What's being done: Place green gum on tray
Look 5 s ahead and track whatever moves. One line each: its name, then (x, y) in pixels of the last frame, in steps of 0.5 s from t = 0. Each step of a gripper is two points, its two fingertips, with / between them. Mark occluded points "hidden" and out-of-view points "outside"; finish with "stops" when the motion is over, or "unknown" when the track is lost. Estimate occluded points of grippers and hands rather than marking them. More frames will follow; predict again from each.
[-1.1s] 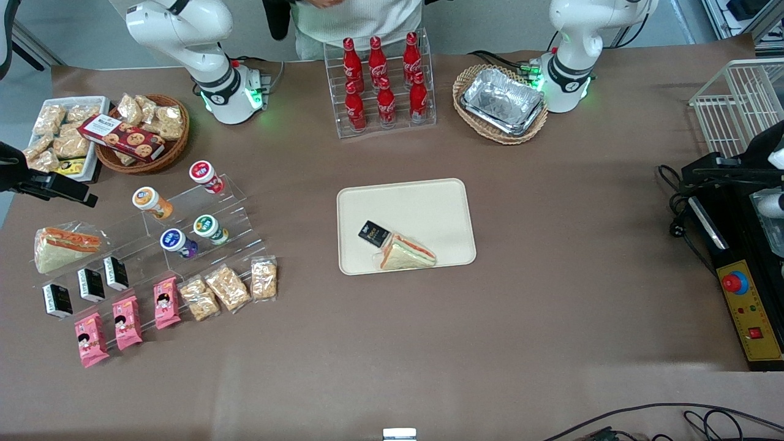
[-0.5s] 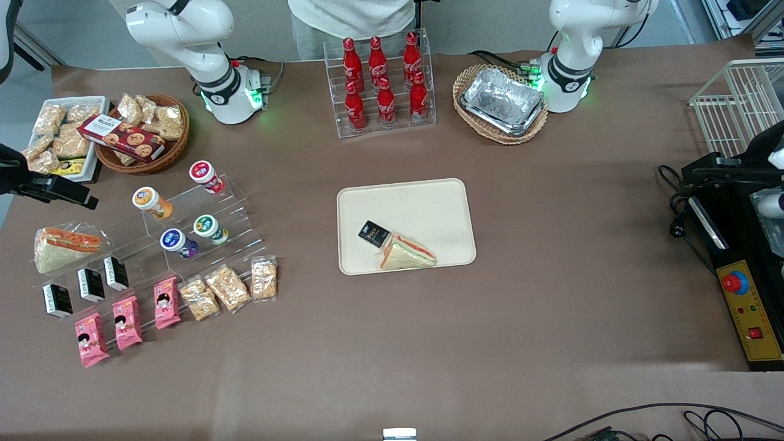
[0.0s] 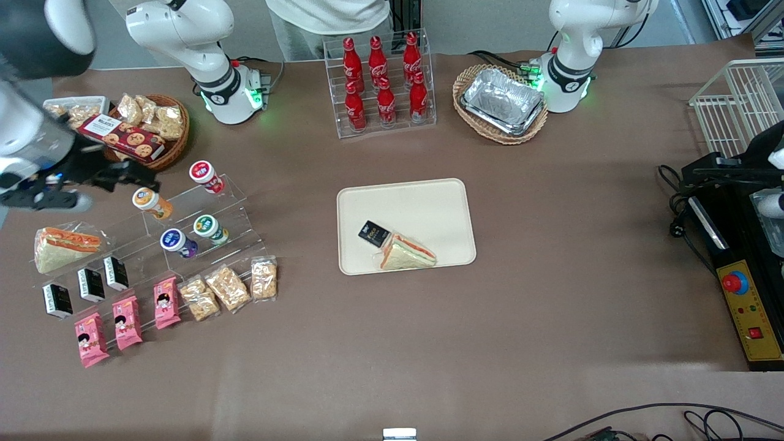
green gum bottle: (211, 229) (211, 229) (211, 229) (211, 229) (211, 229) (211, 229) (211, 229) (211, 229) (207, 229) (204, 228) (195, 220)
gripper: (116, 188)/(157, 188) (136, 176)/(177, 176) (172, 201)/(208, 200) (186, 208)/(220, 208) (194, 219)/(226, 218) (197, 223)/(230, 223) (196, 225)/(227, 225) (194, 227)/(224, 227) (200, 229)/(221, 229) (199, 231)/(219, 231) (180, 220)/(202, 220)

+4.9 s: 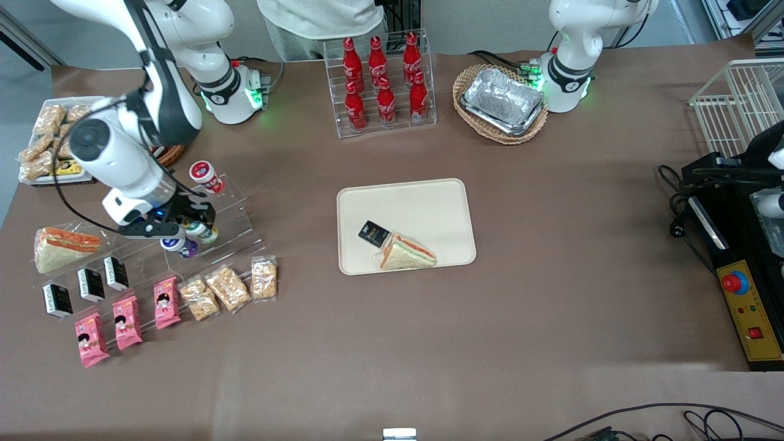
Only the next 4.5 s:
green gum bottle: (201, 228) (179, 199) (208, 177) (309, 171) (358, 193) hidden hidden hidden hidden (364, 196)
gripper: (190, 227)/(211, 227) (144, 193)/(169, 193) (191, 169)/(218, 168) (293, 159)/(319, 160) (348, 188)/(370, 189) (358, 197)/(378, 198) (359, 194)/(377, 195) (354, 194)/(382, 195) (349, 198)/(379, 199) (299, 186)/(336, 188)

